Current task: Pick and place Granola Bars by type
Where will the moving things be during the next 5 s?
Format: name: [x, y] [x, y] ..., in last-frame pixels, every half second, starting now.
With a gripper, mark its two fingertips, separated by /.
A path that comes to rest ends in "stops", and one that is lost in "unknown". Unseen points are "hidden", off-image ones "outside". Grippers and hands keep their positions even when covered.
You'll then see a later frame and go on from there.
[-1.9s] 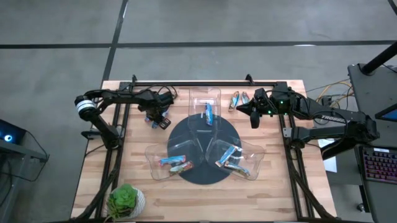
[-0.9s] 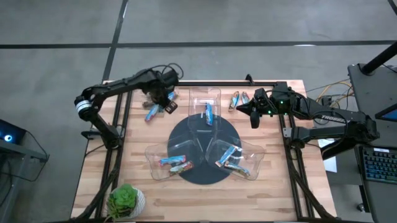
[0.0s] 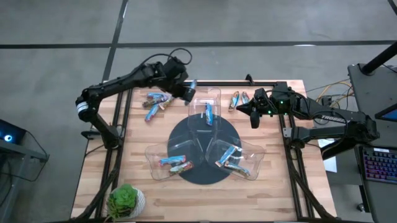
blue wrapped granola bar: [190, 92] [197, 91] [204, 97] [205, 105] [204, 109] [203, 111] [202, 114] [202, 120] stops
robot's left gripper: [190, 96]/[191, 97] [197, 95]/[198, 95] [205, 102]/[206, 103] [206, 110]/[207, 111] [203, 114]/[204, 114] [203, 114]/[204, 114] [200, 117]/[201, 117] [199, 120]/[204, 120] [199, 120]/[205, 121] [200, 114]/[205, 115] [204, 107]/[204, 108]

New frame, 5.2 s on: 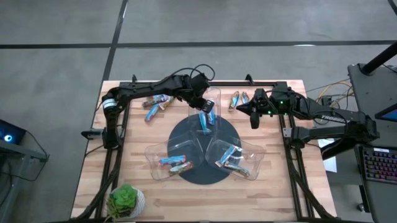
robot's left gripper: [204, 107]/[204, 107] [202, 104]/[202, 104] [197, 102]/[197, 102] [187, 107]/[187, 107] [179, 103]/[179, 103] [179, 104]/[179, 104] [178, 105]/[178, 105] [178, 105]/[178, 105] [175, 101]/[175, 101] stops
robot's right gripper: [237, 108]/[237, 108] [237, 108]/[237, 108] [237, 107]/[237, 107] [237, 105]/[237, 105] [237, 97]/[237, 97] [239, 94]/[239, 94] [240, 87]/[241, 87] [236, 91]/[239, 90] [235, 91]/[243, 90] [233, 97]/[240, 97] [231, 98]/[239, 99]

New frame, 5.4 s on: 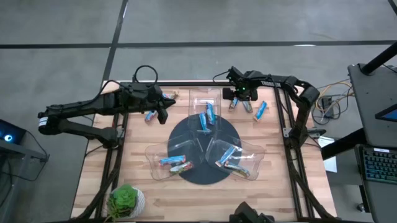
brown and teal granola bar: [234, 102] [234, 102] [234, 102] [234, 102] [234, 102] [235, 102] [236, 102] [235, 102] [233, 94] [232, 87] [231, 102]
robot's right gripper: [231, 100]/[238, 101] [231, 99]/[238, 100] [231, 98]/[238, 99] [231, 99]/[238, 101] [229, 99]/[237, 100] [230, 101]/[237, 102] [231, 101]/[235, 102] [232, 101]/[234, 101] [230, 95]/[232, 95] [229, 84]/[230, 84] [226, 91]/[227, 91]

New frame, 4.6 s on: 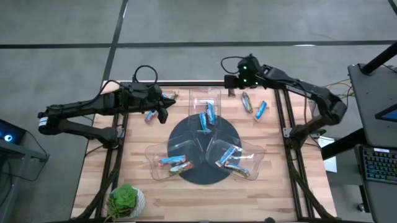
brown and teal granola bar: [231, 86] [231, 106] [231, 125] [232, 139] [234, 148] [233, 153] [238, 154] [239, 156] [239, 158] stops
robot's right gripper: [228, 84]/[230, 84] [227, 95]/[228, 95] [228, 125]/[228, 124] [232, 144]/[232, 143] [232, 153]/[232, 152] [232, 158]/[232, 156] [238, 157]/[239, 155] [241, 156]/[242, 154] [243, 159]/[243, 157] [243, 162]/[244, 159] [243, 162]/[244, 158]

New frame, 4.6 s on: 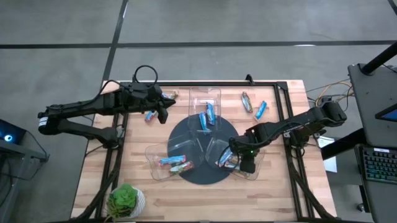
robot's left gripper: [175, 101]/[175, 101] [175, 101]/[175, 101] [175, 101]/[175, 101] [175, 101]/[175, 101] [175, 101]/[175, 101] [175, 101]/[175, 101] [175, 101]/[175, 101] [175, 101]/[175, 101] [175, 101]/[175, 101] [175, 90]/[175, 90] [172, 83]/[172, 83]
robot's right gripper: [244, 162]/[244, 159] [243, 162]/[244, 159] [242, 161]/[242, 160] [241, 160]/[241, 160] [241, 157]/[241, 157] [241, 146]/[241, 146] [240, 128]/[240, 128] [239, 117]/[239, 117] [240, 106]/[240, 106] [242, 101]/[242, 101] [242, 100]/[242, 100]

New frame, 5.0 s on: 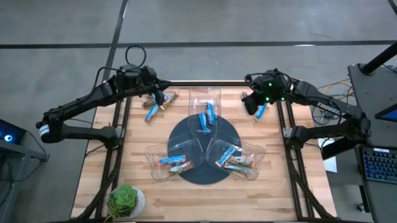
robot's left gripper: [172, 83]/[172, 83] [170, 81]/[170, 81] [173, 76]/[173, 76] [175, 77]/[175, 77] [173, 77]/[176, 80] [171, 81]/[176, 87] [174, 88]/[179, 94] [172, 92]/[177, 97] [170, 91]/[175, 96] [170, 93]/[175, 98] [169, 97]/[175, 101]

